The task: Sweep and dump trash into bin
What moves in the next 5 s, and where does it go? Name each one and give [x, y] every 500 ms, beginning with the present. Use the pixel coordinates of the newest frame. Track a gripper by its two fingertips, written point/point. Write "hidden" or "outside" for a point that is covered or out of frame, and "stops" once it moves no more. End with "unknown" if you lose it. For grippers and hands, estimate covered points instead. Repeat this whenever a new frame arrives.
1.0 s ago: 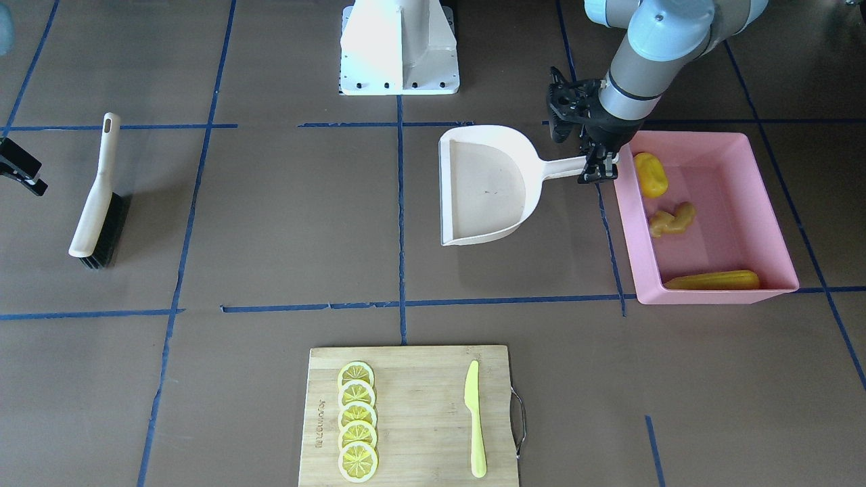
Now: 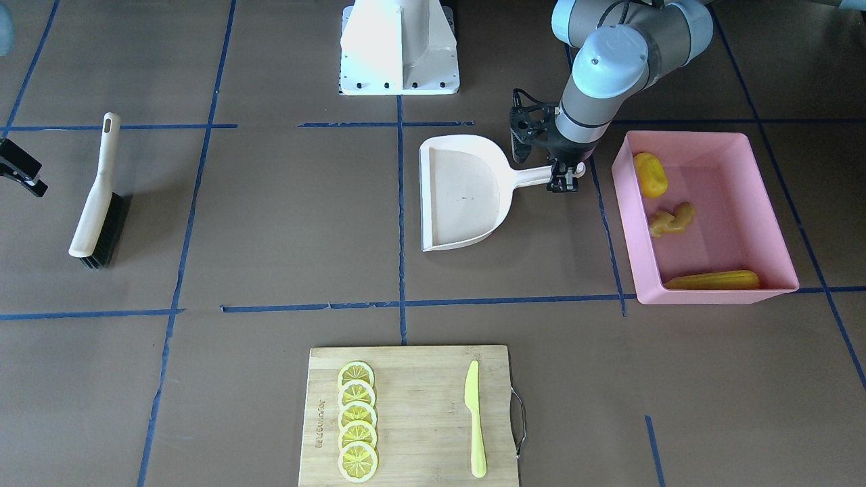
robot's left gripper: [552, 188]/[550, 173] [550, 196]/[546, 164] [555, 198]/[549, 158] [608, 217]/[591, 173] [728, 236]/[681, 198] outside/[862, 189] outside outside outside stops
robot's right gripper: [42, 193]/outside [42, 193]/outside [41, 193]/outside [42, 193]/outside [32, 200]/outside [22, 206]/outside [15, 215]/outside outside outside outside outside

